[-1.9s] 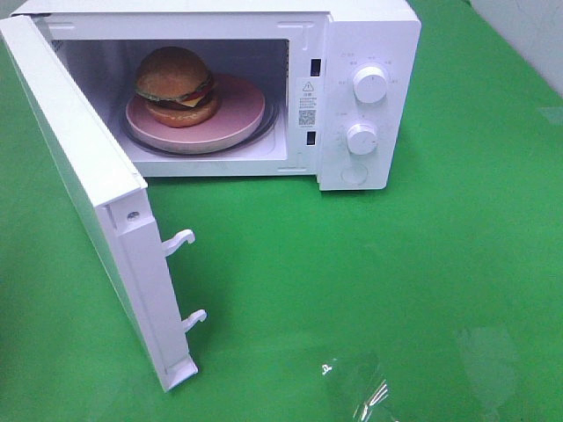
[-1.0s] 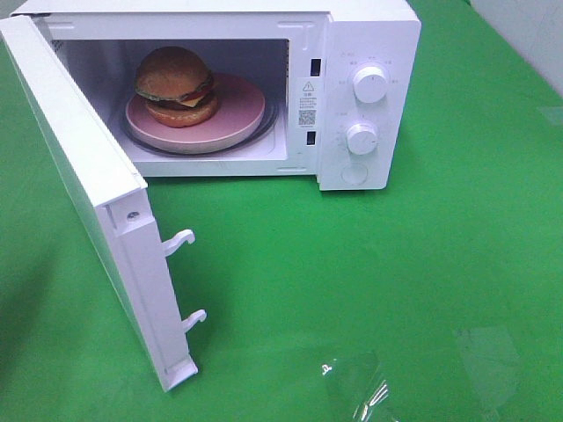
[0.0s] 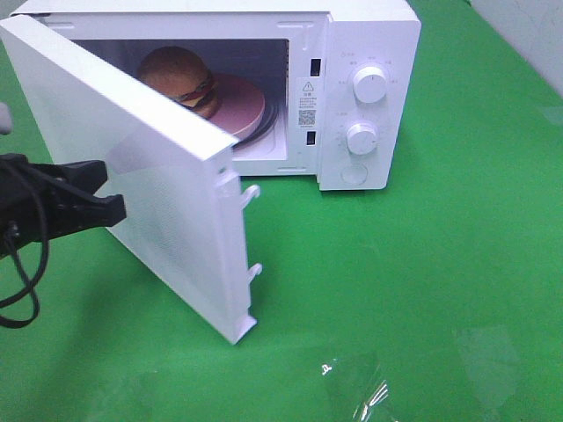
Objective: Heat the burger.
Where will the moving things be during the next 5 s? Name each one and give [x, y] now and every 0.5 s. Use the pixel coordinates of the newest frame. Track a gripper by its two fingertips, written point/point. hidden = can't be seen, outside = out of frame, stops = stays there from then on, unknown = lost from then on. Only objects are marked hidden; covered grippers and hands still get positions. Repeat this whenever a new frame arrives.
white microwave door: [135, 169] [175, 119] [175, 107] stops
left gripper: [121, 207]/[103, 171] [215, 164]/[183, 134] [280, 116]/[239, 97] [302, 158]/[274, 134] [324, 200]/[308, 172] [333, 234]/[321, 201] [243, 236]/[218, 187] [63, 211]/[19, 136] outside outside outside

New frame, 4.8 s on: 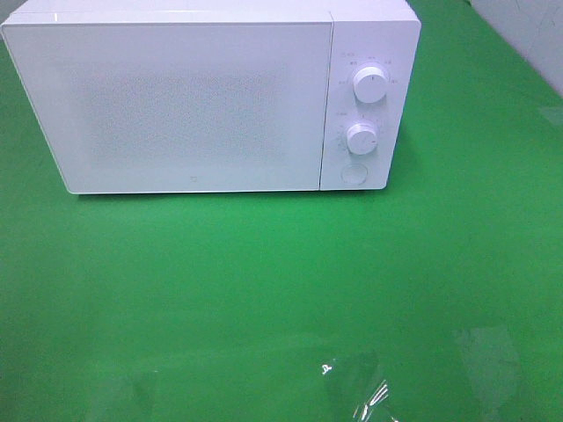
right gripper: outside outside outside outside outside outside outside [531, 102]/[560, 95] [497, 127]/[537, 127] [434, 159]/[492, 164] [376, 160]/[433, 165]

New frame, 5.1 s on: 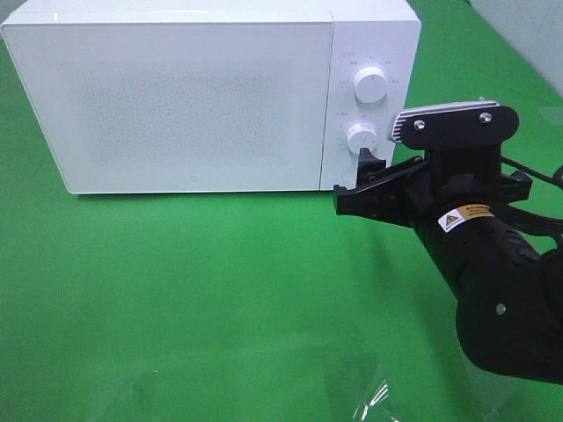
right gripper: [365, 158]/[421, 164] [361, 148]/[410, 148] [341, 144]/[392, 144] [333, 134]/[386, 134] [333, 141]/[387, 141] [336, 141]/[386, 141] [346, 139]/[377, 139] [347, 133]/[376, 144] [355, 126]/[368, 153] [359, 125]/[364, 154] [361, 123]/[362, 154]

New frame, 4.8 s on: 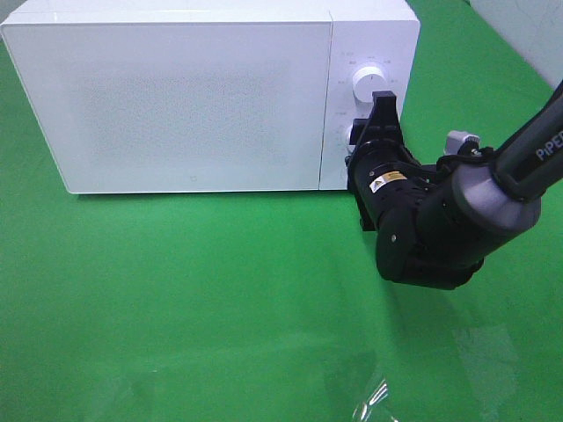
right gripper: [362, 124]/[362, 154] [359, 122]/[362, 153] [348, 148]/[361, 150] [342, 175]/[364, 152] [372, 204]/[396, 170] [449, 235]/[480, 199] [515, 255]/[554, 230] outside outside outside outside

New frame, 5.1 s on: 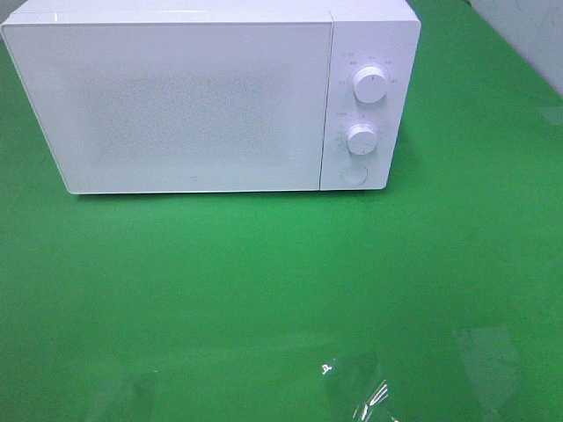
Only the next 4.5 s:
right gripper: outside outside outside [520, 116]/[543, 108] [464, 138]/[487, 140] [401, 168]/[420, 173] [373, 180]/[389, 184] [377, 193]/[390, 182] [390, 185]/[395, 192] [381, 203]/[387, 212]

